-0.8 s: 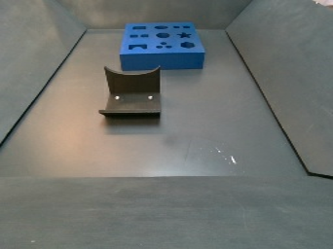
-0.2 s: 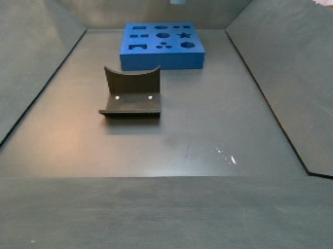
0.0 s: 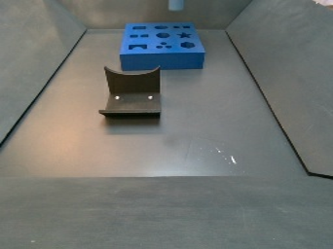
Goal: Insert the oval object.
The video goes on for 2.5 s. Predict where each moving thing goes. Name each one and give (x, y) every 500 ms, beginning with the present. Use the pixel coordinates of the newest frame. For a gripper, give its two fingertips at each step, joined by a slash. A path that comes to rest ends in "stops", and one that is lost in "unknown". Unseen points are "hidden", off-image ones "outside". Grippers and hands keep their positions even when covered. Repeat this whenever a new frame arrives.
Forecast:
light blue oval peg: (176, 2) (175, 11) (171, 14) (165, 14) (160, 15) (165, 19)
robot gripper: outside (168, 3)/(185, 4) (163, 7)/(181, 8) (156, 7)/(174, 8) (152, 10)/(169, 10) (157, 19)/(173, 20)

